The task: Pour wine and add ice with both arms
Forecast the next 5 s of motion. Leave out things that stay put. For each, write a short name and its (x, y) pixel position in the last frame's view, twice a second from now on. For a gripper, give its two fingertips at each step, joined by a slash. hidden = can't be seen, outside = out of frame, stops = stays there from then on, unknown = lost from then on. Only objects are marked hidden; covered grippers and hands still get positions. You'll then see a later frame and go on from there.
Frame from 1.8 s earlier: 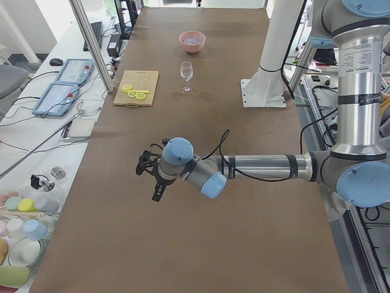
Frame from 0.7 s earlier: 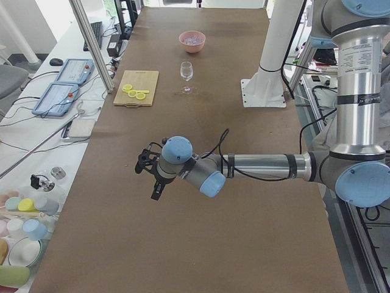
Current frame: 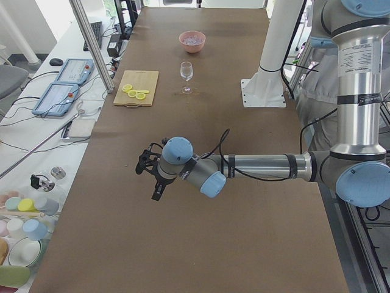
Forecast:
robot's left gripper: (156, 195)/(164, 176) (155, 194)/(163, 174) (149, 186)/(160, 168) (147, 157)/(159, 144) (150, 156)/(164, 144) (159, 156)/(172, 145) (163, 154)/(176, 143) stops

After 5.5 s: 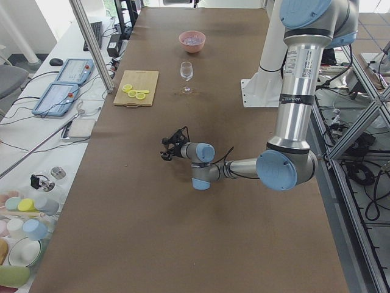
steel jigger: (167, 148) (167, 148) (165, 136) (162, 118) (161, 101) (165, 85) (169, 73) (172, 68) (176, 63) stops
robot's left gripper: (162, 153)/(171, 143) (161, 150)/(167, 143) (162, 143)/(164, 140) (160, 122)/(163, 119) (158, 101)/(161, 99) (160, 83)/(164, 82) (167, 74)/(170, 74) (173, 67)/(176, 67) (172, 64)/(174, 65) stops
robot's right gripper: (195, 8)/(191, 4) (194, 8)/(191, 3) (194, 8)/(191, 3) (194, 8)/(190, 3) (193, 7)/(190, 3) (193, 7)/(190, 2) (195, 4)/outside (197, 3)/outside (200, 3)/outside stops

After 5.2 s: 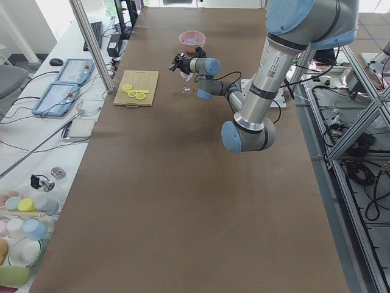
steel jigger: (177, 63) (176, 62) (173, 61) (171, 63) (169, 66) (162, 78) (153, 98) (146, 120) (140, 142) (136, 150) (136, 153)
robot's left gripper: (173, 63)/(175, 65) (172, 62)/(173, 65) (170, 61)/(171, 64) (171, 59)/(172, 62) (168, 61)/(169, 64) (157, 78)/(159, 78) (145, 103)/(147, 101) (139, 130)/(140, 128) (139, 152)/(140, 148) (136, 155)/(138, 152) (132, 155)/(134, 151)
robot's right gripper: (201, 2)/outside (201, 2)/outside (201, 2)/outside (201, 2)/outside (201, 2)/outside (200, 2)/outside (196, 9)/(196, 6) (194, 18)/(194, 14) (194, 22)/(193, 18) stops

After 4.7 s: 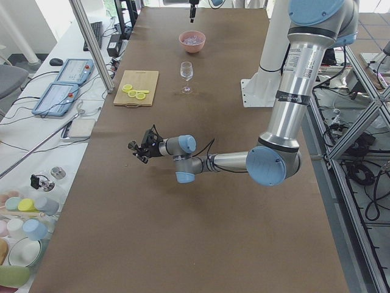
robot's left gripper: (134, 154)/(136, 151) (132, 155)/(134, 152) (132, 158)/(135, 149) (130, 156)/(135, 142) (118, 149)/(124, 133) (117, 137)/(123, 121) (124, 130)/(127, 112) (131, 135)/(134, 117) (132, 134)/(135, 116) (132, 134)/(135, 116) (133, 138)/(136, 120)
robot's right gripper: (192, 23)/(191, 19) (191, 23)/(191, 19) (191, 23)/(191, 19) (192, 23)/(191, 19) (192, 23)/(191, 19) (193, 33)/(193, 28) (192, 40)/(191, 35) (193, 43)/(192, 39) (195, 43)/(194, 41) (196, 42)/(196, 41) (193, 38)/(192, 36)

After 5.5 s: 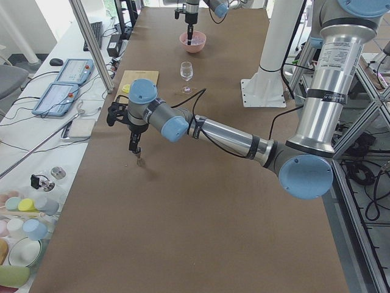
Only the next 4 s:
robot's left gripper: (135, 152)/(139, 133) (143, 172)/(145, 152) (146, 175)/(147, 156) (145, 175)/(146, 155) (143, 175)/(144, 155) (145, 176)/(144, 156) (150, 187)/(153, 167) (175, 221)/(177, 198) (171, 220)/(174, 197)
robot's right gripper: (189, 48)/(189, 47) (185, 59)/(185, 57) (184, 62)/(185, 60) (182, 56)/(183, 50) (179, 29)/(178, 24) (178, 11)/(176, 6) (183, 4)/outside stops

